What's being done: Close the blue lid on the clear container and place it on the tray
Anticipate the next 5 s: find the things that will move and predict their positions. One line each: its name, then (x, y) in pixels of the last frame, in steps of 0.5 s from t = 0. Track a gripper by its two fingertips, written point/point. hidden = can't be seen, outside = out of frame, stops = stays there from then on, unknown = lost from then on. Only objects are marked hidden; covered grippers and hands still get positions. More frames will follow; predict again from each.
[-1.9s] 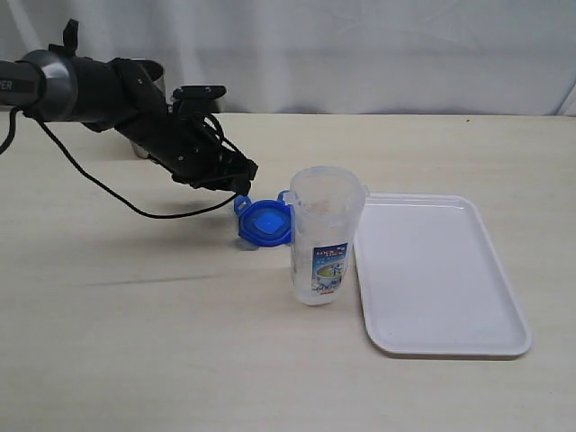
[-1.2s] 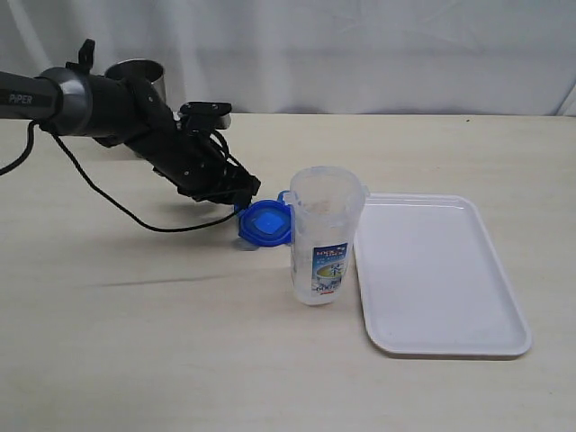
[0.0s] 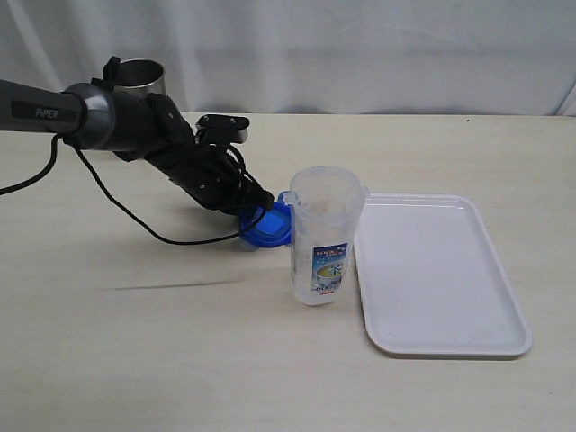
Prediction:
blue lid: (267, 223) (230, 227) (197, 238) (191, 256) (191, 259) (190, 259) (190, 259) (189, 260) (185, 262) (201, 224) (230, 158)
robot's left gripper: (242, 211)/(252, 213) (222, 200)/(229, 203) (163, 237)/(171, 237) (151, 255)/(166, 255) (138, 249)/(170, 254) (110, 245)/(142, 251) (141, 236)/(168, 241) (148, 248)/(164, 251) (155, 250)/(157, 251) (153, 205)/(155, 205) (186, 141)/(188, 142)

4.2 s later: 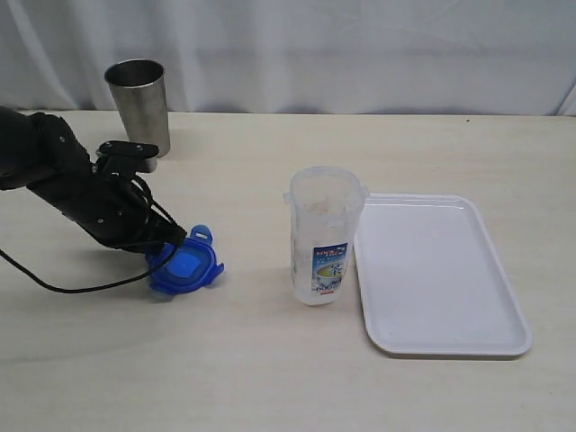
blue lid: (183, 264) (212, 198) (242, 131) hidden hidden hidden hidden hidden (329, 126) (334, 130) (325, 125)
robot's left gripper: (155, 247)/(157, 247) (149, 174)/(151, 175) (224, 103)/(226, 105) (299, 95)/(300, 98) (303, 85)/(304, 88) (178, 16)/(179, 20) (292, 93)/(293, 96) (317, 96)/(318, 99) (334, 100)/(335, 103) (338, 103)/(339, 106) (328, 100)/(328, 104)

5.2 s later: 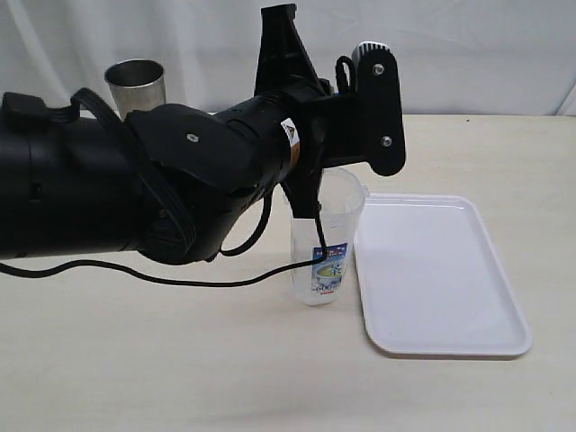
blue lid: (317, 121) (326, 139) (329, 135) (339, 140) (347, 140) (346, 122) hidden hidden hidden (320, 158) (315, 144)
robot's left gripper: (321, 99)/(321, 102) (330, 110)/(331, 114) (331, 108)/(331, 112) (339, 110)/(339, 114) (335, 117)/(335, 121) (319, 87)/(319, 90) (310, 93)/(311, 96) (328, 112)/(328, 115) (321, 134)/(322, 137) (318, 141)/(318, 144) (308, 122)/(309, 125)

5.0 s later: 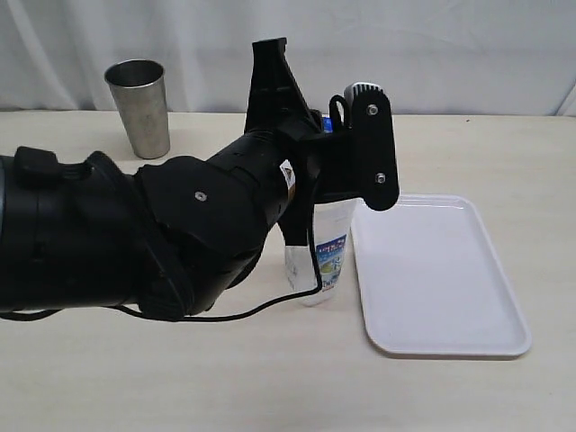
blue lid: (315, 144) (303, 137) (293, 129) (301, 124) (317, 137) (330, 152) (330, 175) (329, 179) (325, 184) stops
robot's left gripper: (308, 122)/(309, 125) (283, 109)/(283, 112) (294, 109)/(294, 112) (301, 105)/(301, 108) (320, 116)/(321, 120) (340, 132)/(340, 135) (318, 163)/(318, 166) (321, 185)/(321, 188) (318, 205)/(318, 208) (322, 212)/(322, 215) (329, 217)/(329, 220)

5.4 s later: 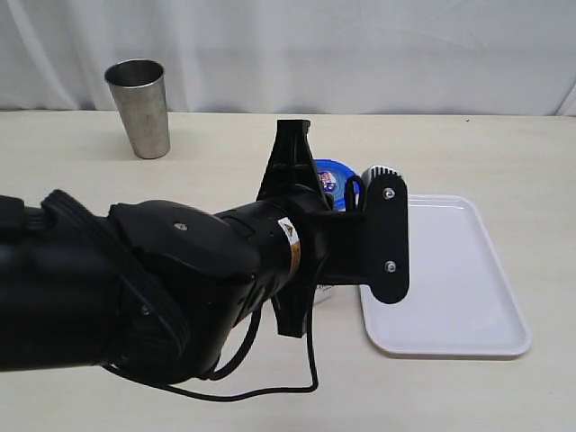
robot's left gripper: (318, 211)/(318, 214) (317, 220)/(317, 224) (329, 226)/(329, 229) (324, 223)/(324, 226) (325, 208)/(324, 240) (301, 198)/(303, 256) (264, 190)/(267, 248) (239, 122)/(240, 124) (207, 119)/(207, 119) (248, 178)/(248, 178) (266, 172)/(266, 172)

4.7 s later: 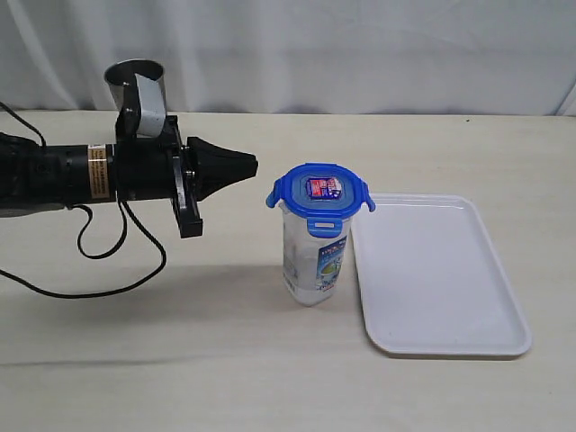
robot's left gripper: (255, 167)/(255, 167) (267, 174)/(267, 174) (267, 174)/(267, 174) (264, 177)/(264, 177) (263, 177)/(263, 177) (260, 160)/(260, 160) (262, 175)/(262, 175) (264, 178)/(264, 178) (262, 157)/(262, 157) (275, 173)/(275, 173) (274, 186)/(274, 186)
robot's right gripper: outside outside outside (430, 159)/(433, 157) (422, 197)/(424, 195) (360, 240)/(361, 236) (376, 210)/(377, 207) (383, 209)/(385, 207) (364, 232)/(365, 229) (367, 215)/(368, 212) (367, 213)/(368, 210)

